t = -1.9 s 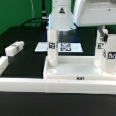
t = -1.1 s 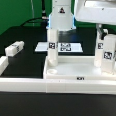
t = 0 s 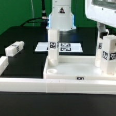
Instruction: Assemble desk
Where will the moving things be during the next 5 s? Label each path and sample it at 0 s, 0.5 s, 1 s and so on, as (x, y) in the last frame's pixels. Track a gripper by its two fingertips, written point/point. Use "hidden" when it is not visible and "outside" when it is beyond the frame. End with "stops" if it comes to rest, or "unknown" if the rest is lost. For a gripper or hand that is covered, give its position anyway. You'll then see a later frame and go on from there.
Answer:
white desk leg: (109, 55) (109, 55) (109, 55) (109, 55) (109, 56) (108, 56) (108, 56) (108, 56) (108, 56) (109, 57) (110, 57)
gripper: (105, 39)/outside (100, 40)/outside (98, 41)/outside (99, 43)/outside (99, 44)/outside (105, 43)/(115, 43) (105, 43)/outside (106, 43)/outside (107, 43)/(115, 46) (109, 44)/(114, 46) (110, 44)/(115, 47)

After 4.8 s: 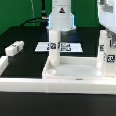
gripper: (111, 44)/(114, 46) (107, 43)/outside (104, 44)/outside (102, 46)/outside (101, 46)/outside (101, 47)/outside (105, 47)/outside (105, 47)/(115, 48) (105, 47)/(114, 49) (108, 47)/(114, 49) (111, 47)/(113, 50)

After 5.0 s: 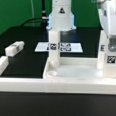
white desk leg: (111, 58) (111, 58) (111, 58) (111, 58) (111, 58) (110, 59) (109, 58) stops
gripper: (111, 47)/(113, 50) (108, 46)/outside (103, 46)/outside (101, 46)/outside (99, 47)/outside (103, 47)/outside (105, 47)/outside (106, 47)/outside (106, 47)/(113, 49) (109, 47)/(112, 50) (105, 44)/outside

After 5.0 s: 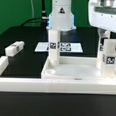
white desk leg: (109, 59) (109, 59) (109, 59) (109, 59) (108, 59) (106, 59) (96, 58) (97, 58) stops
white square tabletop: (78, 70) (78, 70) (78, 70) (78, 70) (78, 70) (77, 69) (73, 66) stops
gripper: (105, 44)/outside (101, 45)/outside (99, 46)/outside (98, 47)/outside (102, 47)/outside (102, 47)/(114, 48) (93, 46)/(103, 48) (88, 42)/(110, 45) (71, 29)/(94, 30) (71, 29)/(93, 30) (38, 27)/(58, 27)

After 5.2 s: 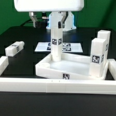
gripper: (39, 27)/(59, 28) (22, 29)/(39, 29) (15, 31)/(32, 32) (1, 36)/(17, 38) (2, 37)/(18, 39) (1, 40)/(16, 42) (2, 42)/(17, 43) (3, 45)/(18, 47) (3, 49)/(18, 51) (5, 46)/(19, 48) (5, 49)/(16, 50)

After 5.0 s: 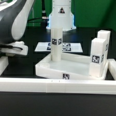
white desk leg: (15, 49) (15, 42) (16, 34) (14, 29) (11, 30) (10, 33) (16, 34) (23, 38) (26, 37) (35, 38) (36, 38)
gripper: (5, 49)/(16, 50) (7, 44)/(13, 45) (8, 34)/(15, 35) (5, 30)/(13, 30) (3, 25)/(11, 26) (4, 22)/(13, 22) (4, 23)/(13, 24) (19, 25)/(28, 26) (21, 24)/(31, 25) (31, 24)/(40, 24) (32, 24)/(41, 25)

